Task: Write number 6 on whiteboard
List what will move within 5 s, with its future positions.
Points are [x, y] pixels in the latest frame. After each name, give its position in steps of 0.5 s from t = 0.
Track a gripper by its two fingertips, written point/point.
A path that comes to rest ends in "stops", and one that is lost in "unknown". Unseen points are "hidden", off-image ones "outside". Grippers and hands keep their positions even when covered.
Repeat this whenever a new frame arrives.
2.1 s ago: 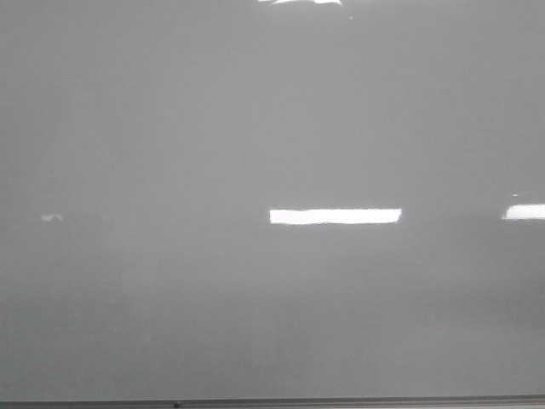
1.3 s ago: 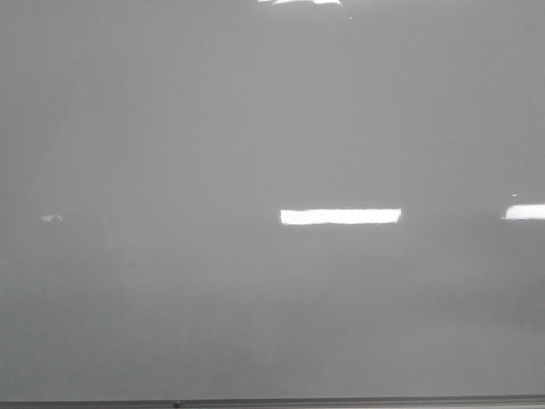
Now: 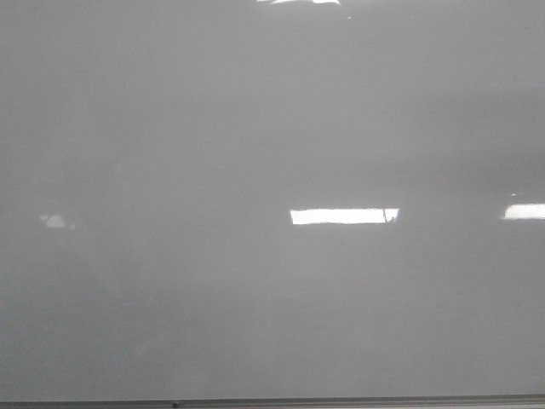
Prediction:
black and white marker: hidden hidden hidden hidden hidden hidden hidden [160, 194] [170, 181] [181, 166] [308, 122]
left gripper: outside outside outside outside outside outside outside [107, 239]/[130, 222] [122, 224]/[144, 206] [137, 208]/[159, 189] [147, 205]/[170, 185]
right gripper: outside outside outside outside outside outside outside [269, 136]/[312, 164] [240, 148]/[277, 170] [210, 161]/[240, 176] [338, 122]/[361, 137]

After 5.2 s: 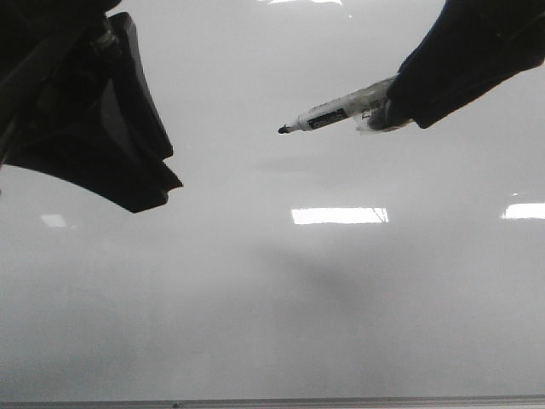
black and white marker: [366, 102] [349, 61] [320, 92] [291, 125] [290, 136] [296, 142] [300, 148] [207, 108] [154, 85] [52, 64] hidden
left gripper: [152, 204]/[175, 183] [154, 186]/[177, 165] [154, 186]/[177, 165] [154, 186]/[176, 165] [138, 175]/[161, 153] [118, 162]/[143, 137] [98, 148]/[125, 121] [112, 135]/[137, 108] [119, 127]/[144, 101] outside outside
right gripper: [397, 104]/[417, 119] [375, 64]/[392, 78] [340, 102]/[358, 115] [305, 141]/[324, 153] [312, 156]/[333, 167] [328, 164]/[354, 175] [343, 172]/[373, 183] [262, 138]/[297, 153] [203, 124]/[241, 143] [373, 121]/[404, 146] outside

